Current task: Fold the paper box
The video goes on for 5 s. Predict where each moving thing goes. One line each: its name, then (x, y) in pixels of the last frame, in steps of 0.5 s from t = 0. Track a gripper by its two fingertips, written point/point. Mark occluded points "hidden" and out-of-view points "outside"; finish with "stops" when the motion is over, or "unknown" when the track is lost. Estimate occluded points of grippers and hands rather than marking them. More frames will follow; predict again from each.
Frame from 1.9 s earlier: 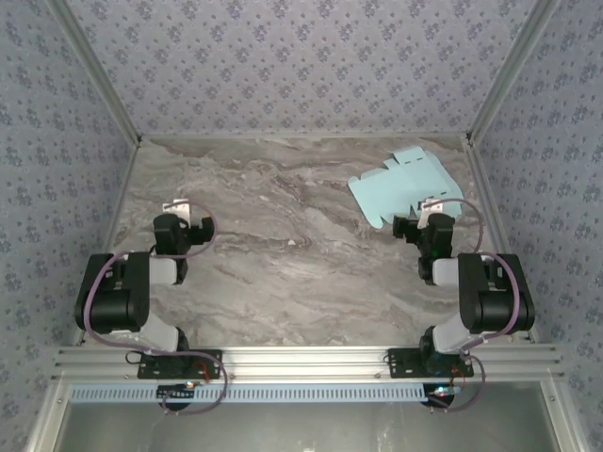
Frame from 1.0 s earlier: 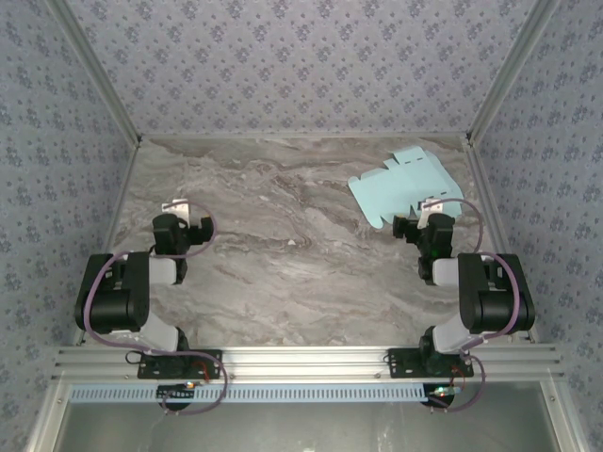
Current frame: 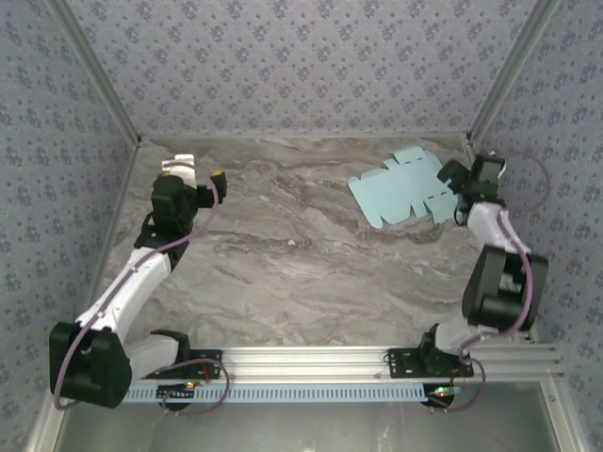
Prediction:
light blue paper box: (407, 187) (407, 187) (366, 204) (322, 222) (309, 227) (306, 227) (304, 227) (303, 226) (306, 224) (309, 222) (312, 219)
robot's left gripper: (180, 174)/(216, 173) (157, 215)/(187, 195) (166, 231)/(193, 211) (205, 234)/(232, 219) (231, 234)/(257, 224) (246, 233)/(268, 224) (246, 227)/(269, 219) (239, 227)/(264, 220) (237, 222)/(263, 216) (208, 192)/(238, 179) (202, 214)/(227, 196)
robot's right gripper: (448, 170)/(474, 191) (414, 162)/(439, 174) (375, 187)/(402, 195) (321, 215)/(346, 221) (352, 207)/(376, 216) (336, 210)/(354, 224) (319, 212)/(333, 228) (328, 218)/(336, 226) (327, 216)/(328, 216) (317, 183)/(318, 183) (319, 246)/(320, 241)

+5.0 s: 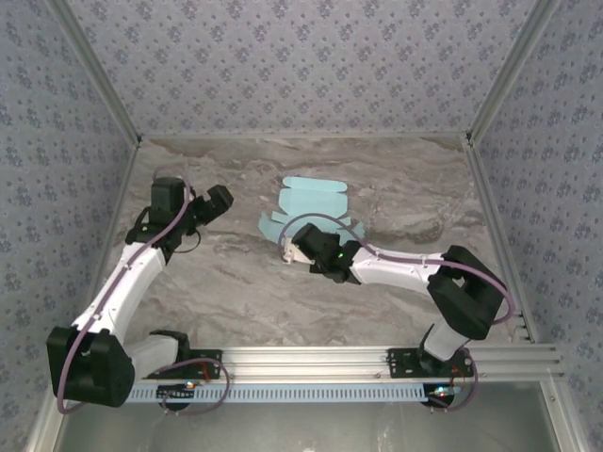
light blue paper box: (312, 219) (315, 219) (318, 218) (318, 217) (320, 212) (312, 204) (324, 242) (343, 268) (348, 274) (348, 270) (346, 262)
robot's left gripper: (202, 214)/(227, 196) (218, 223)/(241, 208) (230, 228)/(254, 213) (236, 228)/(259, 212) (232, 231)/(257, 216) (222, 216)/(248, 201) (216, 206)/(243, 193) (255, 230)/(278, 235) (284, 237)/(299, 246) (299, 239)/(304, 242) (299, 239)/(299, 239)
robot's right gripper: (319, 245)/(319, 241) (319, 235)/(335, 223) (345, 254)/(363, 273) (341, 241)/(346, 263) (346, 241)/(347, 244) (350, 195)/(351, 195) (340, 204)/(341, 203) (339, 222)/(339, 221) (335, 227)/(335, 226) (335, 224)/(335, 223) (336, 223)/(342, 207)

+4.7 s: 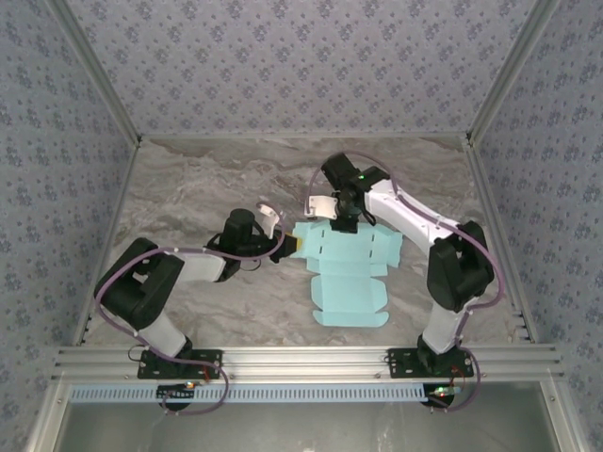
light blue paper box: (348, 268) (346, 257) (343, 246) (342, 242) (341, 244) (339, 249) (338, 251) (333, 250) (328, 249) stops
robot's left gripper: (301, 241)/(301, 241) (296, 235)/(296, 235) (291, 230)/(291, 230) (291, 230)/(291, 230) (289, 231)/(289, 231) (290, 234)/(290, 234) (290, 235)/(290, 235) (285, 236)/(285, 236) (278, 235)/(278, 235) (274, 231)/(274, 231) (267, 230)/(278, 233)
robot's right gripper: (336, 223)/(337, 222) (331, 228)/(343, 213) (300, 252)/(324, 247) (314, 250)/(333, 250) (315, 247)/(325, 248) (322, 207)/(337, 228) (331, 188)/(335, 215) (324, 192)/(328, 215) (320, 195)/(323, 211) (316, 197)/(319, 212) (317, 204)/(317, 206)

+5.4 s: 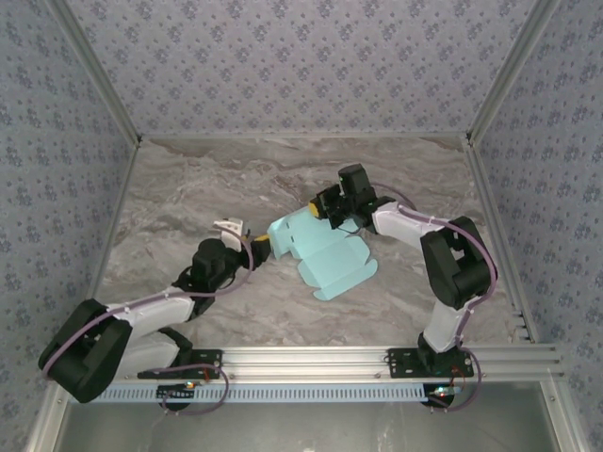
light blue paper box: (323, 247) (329, 247) (330, 245) (329, 238) (332, 227) (331, 228) (334, 227) (334, 226) (335, 225) (334, 226) (331, 228)
robot's left gripper: (249, 232)/(267, 236) (254, 220)/(271, 224) (272, 229)/(286, 236) (282, 235)/(295, 242) (275, 250)/(289, 258) (263, 243)/(280, 251) (279, 237)/(293, 248) (292, 233)/(304, 244) (276, 227)/(297, 247) (257, 238)/(279, 256) (279, 230)/(292, 243)

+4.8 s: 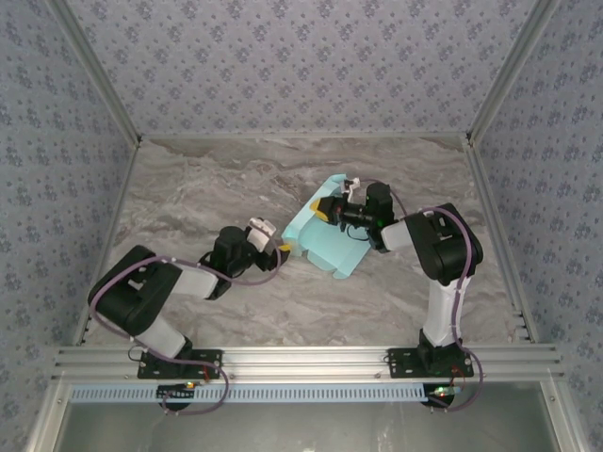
light blue paper box: (332, 227) (331, 229) (330, 231) (330, 234) (321, 237) (320, 248) (322, 266) (319, 274) (314, 272) (310, 270) (307, 270)
robot's left gripper: (271, 231)/(288, 246) (288, 234)/(298, 242) (290, 234)/(300, 241) (287, 222)/(300, 227) (281, 218)/(287, 219) (287, 218)/(292, 220) (308, 230)/(310, 233) (308, 232)/(311, 237) (293, 237)/(301, 246) (300, 229)/(305, 234) (301, 230)/(302, 232)
robot's right gripper: (311, 206)/(311, 207) (311, 206)/(311, 206) (309, 206)/(309, 206) (312, 207)/(313, 208) (307, 212)/(308, 218) (322, 215)/(334, 223) (329, 222)/(349, 219) (312, 238)/(324, 235) (310, 237)/(320, 235) stops

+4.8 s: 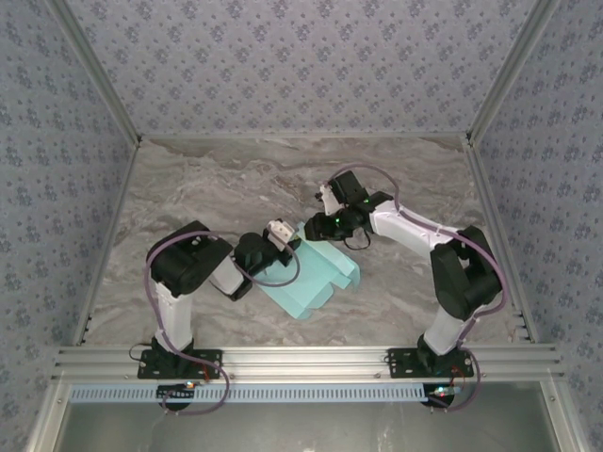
robot's left gripper: (300, 230)/(301, 231) (301, 231)/(303, 232) (297, 235)/(304, 242) (297, 234)/(297, 234) (295, 229)/(299, 232) (282, 227)/(293, 234) (247, 213)/(261, 216) (220, 222)/(235, 221) (212, 224)/(226, 221) (213, 225)/(232, 223) (237, 205)/(256, 210)
robot's right gripper: (307, 236)/(318, 236) (310, 236)/(321, 236) (309, 235)/(320, 236) (308, 234)/(319, 234) (309, 233)/(318, 234) (309, 232)/(319, 232) (306, 222)/(324, 216) (291, 224)/(311, 215) (289, 232)/(306, 224) (292, 234)/(304, 227) (299, 223)/(309, 215)

